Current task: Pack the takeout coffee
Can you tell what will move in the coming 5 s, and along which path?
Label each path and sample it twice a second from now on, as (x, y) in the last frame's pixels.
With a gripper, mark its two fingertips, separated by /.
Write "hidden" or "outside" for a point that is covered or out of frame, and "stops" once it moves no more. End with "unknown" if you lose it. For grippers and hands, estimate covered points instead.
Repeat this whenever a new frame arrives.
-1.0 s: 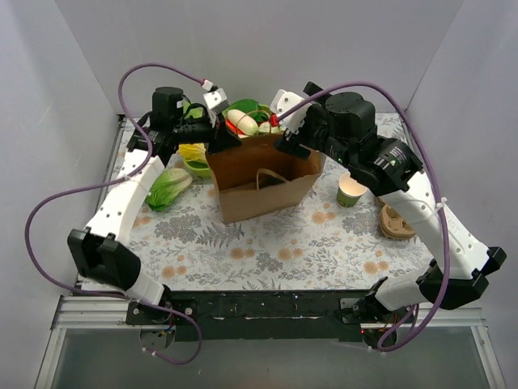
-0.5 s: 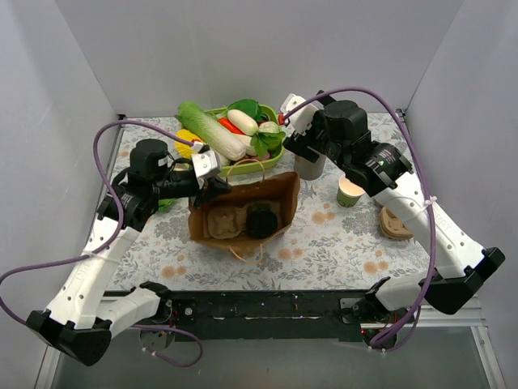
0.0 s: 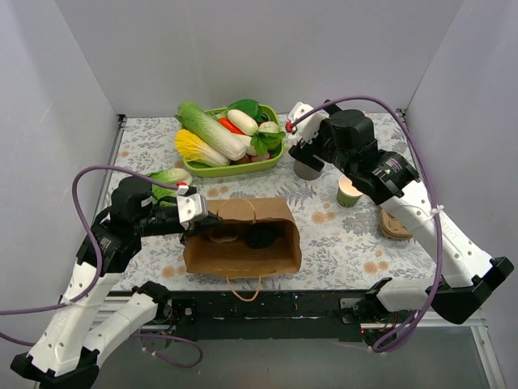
brown paper bag: (242, 237) (248, 232) (258, 221) (255, 201) (242, 175) (239, 172) (244, 184) (255, 200) (262, 213) (257, 209) (256, 205)
coffee cup with black lid: (260, 235) (264, 228) (269, 217) (267, 206) hidden hidden hidden hidden (274, 210) hidden hidden
cardboard cup carrier: (240, 229) hidden (248, 215) (246, 209) hidden hidden hidden hidden (253, 215) hidden hidden
robot's left gripper: (223, 219)/(224, 221) (226, 234)/(227, 235) (239, 199)/(240, 200) (232, 182)/(232, 182) (217, 136)/(227, 137) (212, 129)/(226, 135) (211, 125)/(226, 133) (200, 122)/(220, 134) (203, 134)/(221, 145) (207, 138)/(224, 150) (204, 137)/(223, 151)
robot's right gripper: (310, 146)/(331, 119) (304, 153)/(322, 126) (299, 140)/(318, 112) (294, 151)/(308, 121) (283, 163)/(293, 132) (275, 174)/(275, 140) (266, 173)/(264, 164) (283, 223)/(283, 223) (286, 230)/(286, 230) (283, 226)/(281, 219) (283, 214)/(277, 184)

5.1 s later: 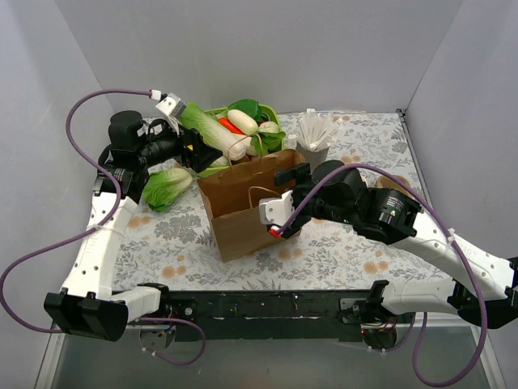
white wrapped straw: (316, 141) (316, 141) (316, 141) (316, 141) (316, 141) (316, 141) (315, 134) (315, 121) (313, 115) (275, 158) (240, 197)
robot's left gripper: (203, 137)/(222, 151) (198, 140)/(219, 155) (195, 145)/(216, 162) (193, 148)/(215, 164) (195, 149)/(216, 164) (194, 149)/(215, 164) (194, 148)/(215, 164) (195, 146)/(216, 161) (182, 144)/(207, 159) (173, 142)/(200, 157) (164, 145)/(194, 161)
robot's right gripper: (279, 203)/(276, 172) (300, 124)/(316, 100) (326, 125)/(336, 120) (319, 129)/(326, 125) (312, 143)/(320, 139) (312, 144)/(312, 144) (316, 123)/(316, 123) (318, 107)/(318, 107) (336, 115)/(336, 115) (319, 162)/(319, 162) (259, 165)/(260, 150)

